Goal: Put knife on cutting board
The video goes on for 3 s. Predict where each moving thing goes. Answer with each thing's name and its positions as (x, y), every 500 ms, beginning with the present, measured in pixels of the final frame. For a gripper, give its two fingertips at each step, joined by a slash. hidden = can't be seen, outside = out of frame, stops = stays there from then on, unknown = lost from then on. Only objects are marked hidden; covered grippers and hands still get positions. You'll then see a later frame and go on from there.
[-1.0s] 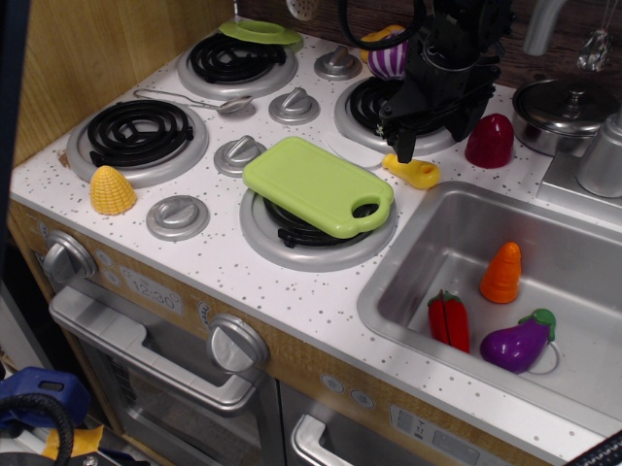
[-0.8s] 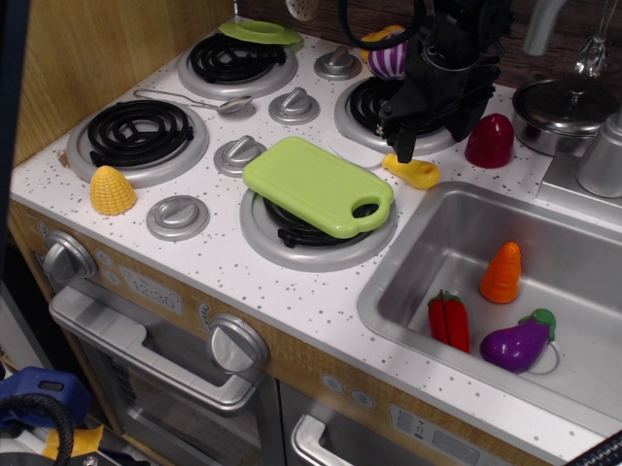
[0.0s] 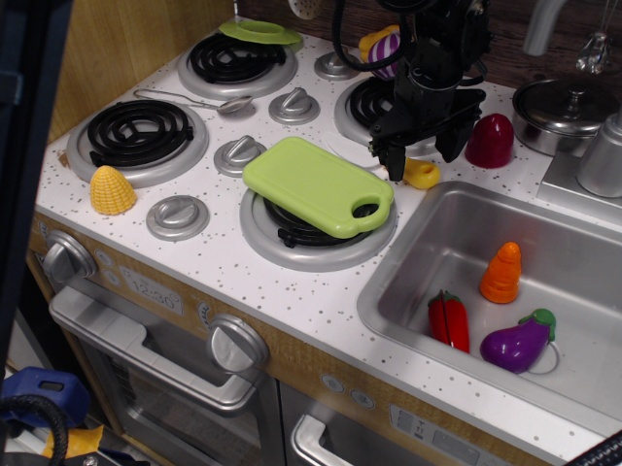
toy knife with yellow handle: (383, 160) (384, 150) (371, 141) (367, 86) (355, 122) (339, 155) (318, 176)
black robot gripper: (396, 181)/(450, 161) (401, 185)/(437, 168) (388, 179)/(421, 165) (389, 132)/(427, 116) (384, 170)/(422, 151) (367, 195)/(404, 175) (343, 202)/(380, 177)

